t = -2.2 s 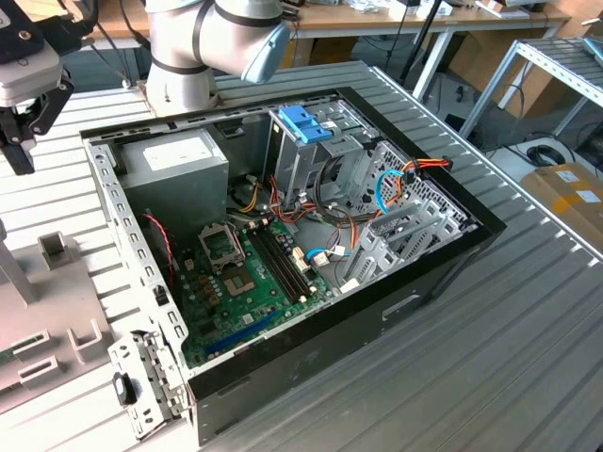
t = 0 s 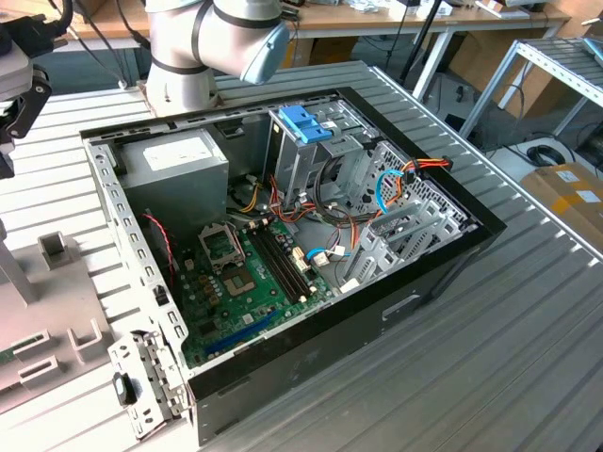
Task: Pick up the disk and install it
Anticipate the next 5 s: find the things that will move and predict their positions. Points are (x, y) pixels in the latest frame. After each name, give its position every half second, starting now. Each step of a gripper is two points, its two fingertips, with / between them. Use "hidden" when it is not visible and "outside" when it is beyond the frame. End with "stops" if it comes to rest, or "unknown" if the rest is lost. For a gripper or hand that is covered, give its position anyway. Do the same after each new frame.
gripper: (3, 179)/(3, 179) outside outside outside outside outside outside outside outside outside outside

